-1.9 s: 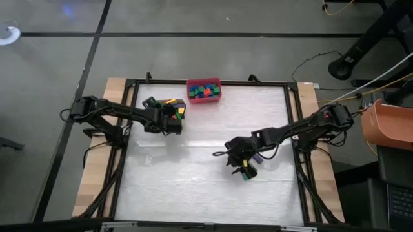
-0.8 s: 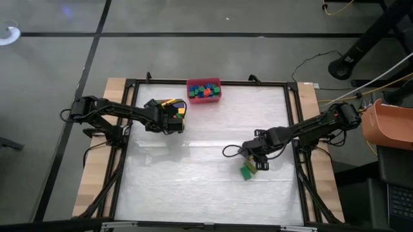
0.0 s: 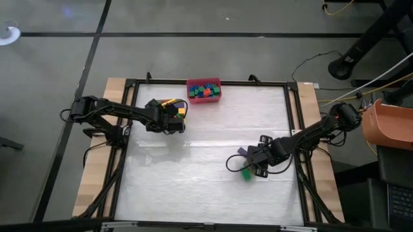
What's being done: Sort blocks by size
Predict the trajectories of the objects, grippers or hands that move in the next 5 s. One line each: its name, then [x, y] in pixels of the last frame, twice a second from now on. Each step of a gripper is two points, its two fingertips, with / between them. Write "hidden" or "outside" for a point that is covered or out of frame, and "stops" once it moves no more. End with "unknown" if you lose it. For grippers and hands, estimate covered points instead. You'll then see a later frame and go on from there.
purple rectangular block: hidden hidden hidden hidden [228, 143] [225, 139] [222, 137] [221, 136] [218, 134] [206, 124] hidden
robot's left gripper: [164, 109]/[169, 114] [164, 109]/[169, 114] [172, 112]/[177, 117] [193, 118]/[198, 124] [207, 137]/[212, 141] [216, 140]/[220, 144] [217, 134]/[222, 138] [219, 135]/[221, 137] [219, 136]/[220, 137] [198, 118]/[199, 119] [160, 106]/[162, 107]
robot's right gripper: [256, 162]/[257, 154] [257, 164]/[258, 156] [254, 157]/[254, 153] [244, 149]/[245, 145] [230, 144]/[230, 140] [226, 138]/[227, 134] [225, 139]/[226, 135] [224, 139]/[225, 134] [223, 142]/[224, 136] [223, 155]/[222, 145] [225, 164]/[222, 154]

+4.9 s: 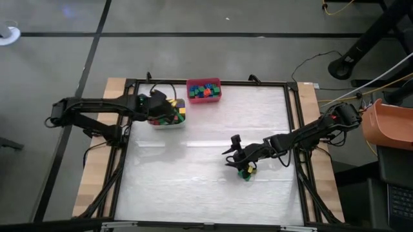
robot's left gripper: [165, 105]/[167, 106] [158, 106]/[160, 107] [158, 107]/[162, 110] [159, 107]/[163, 110] [159, 107]/[163, 110] [159, 108]/[163, 111] [167, 109]/[172, 112] [194, 127]/[198, 130] [207, 138]/[210, 141] stops
robot's right gripper: [225, 164]/[222, 154] [225, 164]/[222, 154] [227, 165]/[223, 155] [236, 171]/[233, 161] [241, 162]/[242, 153] [241, 160]/[242, 151] [234, 150]/[234, 147] [220, 144]/[221, 140] [214, 143]/[214, 138] stops

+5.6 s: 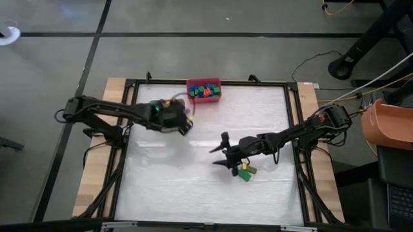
olive rectangular block: [249, 169] [249, 169] [249, 169] [249, 169] hidden [249, 169] [249, 169] [246, 169] [237, 163] [224, 155] [221, 152]
robot's left gripper: [183, 114]/[184, 115] [163, 104]/[165, 105] [165, 105]/[166, 107] [165, 107]/[167, 109] [164, 105]/[169, 110] [170, 105]/[174, 110] [175, 110]/[179, 114] [182, 121]/[186, 125] [201, 134]/[205, 138] [208, 142]/[212, 145] [213, 146]/[217, 149]
robot's right gripper: [212, 162]/[209, 152] [220, 167]/[216, 157] [226, 172]/[221, 163] [227, 174]/[222, 165] [239, 182]/[234, 173] [251, 177]/[250, 167] [254, 175]/[254, 166] [253, 171]/[253, 167] [243, 167]/[244, 162] [227, 157]/[227, 153] [223, 153]/[224, 149]

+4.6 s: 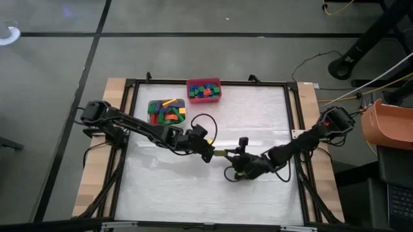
olive rectangular block: [221, 153] [220, 151] [218, 148] [216, 147] [216, 146] [211, 138] hidden hidden hidden hidden [182, 104]
robot's left gripper: [210, 144]/[214, 147] [213, 146]/[217, 149] [213, 149]/[216, 152] [213, 147]/[217, 150] [214, 145]/[217, 148] [214, 144]/[214, 145] [188, 114]/[189, 115] [181, 104]/[182, 106] [179, 106]/[180, 108] [178, 104]/[181, 109] [166, 101]/[169, 106]
robot's right gripper: [225, 155]/[225, 151] [223, 153]/[224, 149] [222, 149]/[223, 145] [221, 150]/[221, 145] [220, 150]/[221, 145] [219, 153]/[220, 146] [219, 164]/[218, 154] [220, 169]/[218, 159] [220, 170]/[218, 159] [221, 172]/[219, 161] [238, 172]/[234, 162]

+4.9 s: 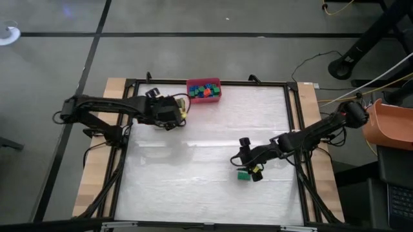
green rectangular block: [244, 176] [244, 176] [244, 176] [244, 176] [240, 170] [221, 140] [210, 101] [206, 91] [203, 89] stops
robot's left gripper: [168, 102]/[171, 107] [162, 106]/[166, 111] [165, 115]/[168, 120] [168, 120]/[171, 125] [170, 122]/[173, 126] [175, 117]/[178, 122] [187, 96]/[190, 100] [188, 91]/[192, 93] [191, 91]/[194, 93] [195, 89]/[200, 93] [199, 91]/[200, 92]
robot's right gripper: [236, 169]/[233, 159] [240, 183]/[238, 173] [241, 183]/[240, 173] [243, 180]/[242, 170] [240, 175]/[240, 170] [220, 142]/[221, 137] [208, 103]/[209, 98] [202, 88]/[203, 83] [201, 91]/[202, 86] stops

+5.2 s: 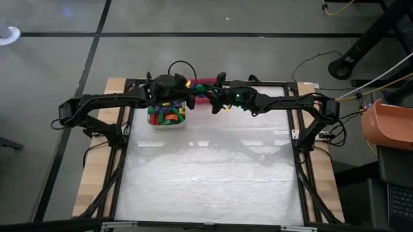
green rectangular block: [201, 88] [176, 89] [156, 103] [159, 106] stops
robot's left gripper: [199, 90]/[199, 90] [179, 86]/[180, 87] [151, 103]/[152, 103] [156, 106]/[158, 107] [155, 108]/[159, 111] [152, 94]/[156, 98] [131, 94]/[135, 98] [129, 100]/[132, 104] [145, 108]/[146, 113] [157, 111]/[157, 115] [162, 114]/[162, 119]
robot's right gripper: [201, 91]/[202, 86] [201, 94]/[202, 84] [201, 95]/[203, 84] [201, 95]/[204, 84] [201, 95]/[204, 84] [209, 93]/[212, 82] [230, 92]/[233, 80] [241, 102]/[243, 91] [245, 116]/[247, 105] [250, 121]/[252, 111] [250, 131]/[251, 120]

